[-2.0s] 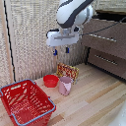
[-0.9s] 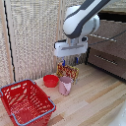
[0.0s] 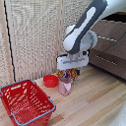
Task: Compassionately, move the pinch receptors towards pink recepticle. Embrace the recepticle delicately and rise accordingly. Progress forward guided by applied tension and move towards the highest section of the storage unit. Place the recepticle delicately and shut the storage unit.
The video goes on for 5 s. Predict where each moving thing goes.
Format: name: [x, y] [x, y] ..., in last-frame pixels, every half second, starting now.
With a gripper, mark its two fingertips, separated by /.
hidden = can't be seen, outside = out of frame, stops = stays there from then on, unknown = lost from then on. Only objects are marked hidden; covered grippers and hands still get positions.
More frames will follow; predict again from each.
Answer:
pink mug: [65, 86] [65, 86] [64, 85] [65, 86] [65, 84] [68, 72] [68, 56] [67, 38] [68, 23] [73, 10] [80, 3]
gripper: [78, 74]/[68, 76] [80, 80]/[69, 82] [77, 83]/[68, 85] [73, 84]/[71, 85] [72, 81]/[71, 81] [74, 69]/[74, 69] [75, 54]/[74, 54] [74, 37]/[73, 37] [75, 21]/[74, 21] [81, 9]/[80, 9] outside

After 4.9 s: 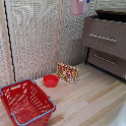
pink mug: [79, 3] [87, 0] hidden [105, 0] [114, 1] [113, 8] [111, 16] hidden hidden hidden hidden
gripper: [87, 1]/[86, 1] outside outside outside outside [124, 5]/[123, 5] [121, 12]/[120, 12] [122, 11]/[117, 12] outside/[111, 6] outside/[108, 2] outside/[105, 2]

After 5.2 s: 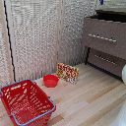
gripper: outside/[105, 2] outside/[102, 8] [114, 3]/[101, 13] [112, 5]/[100, 17] [111, 12]/[99, 25] [109, 21]/[98, 33] [109, 29]/[98, 39] [108, 32]/[98, 42] [108, 34]/[100, 45] [109, 36]/[101, 47] [111, 35]/[104, 46]

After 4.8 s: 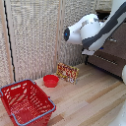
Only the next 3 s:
brown fabric drawer with metal handle: [106, 35] [107, 34] [108, 34] [111, 31] [113, 30] [113, 30] [114, 30]
gripper: [110, 36]/[103, 47] [111, 35]/[109, 40] [113, 35]/[112, 37] [119, 31]/[118, 33] [124, 29]/[123, 31] outside [123, 30]/[122, 36]

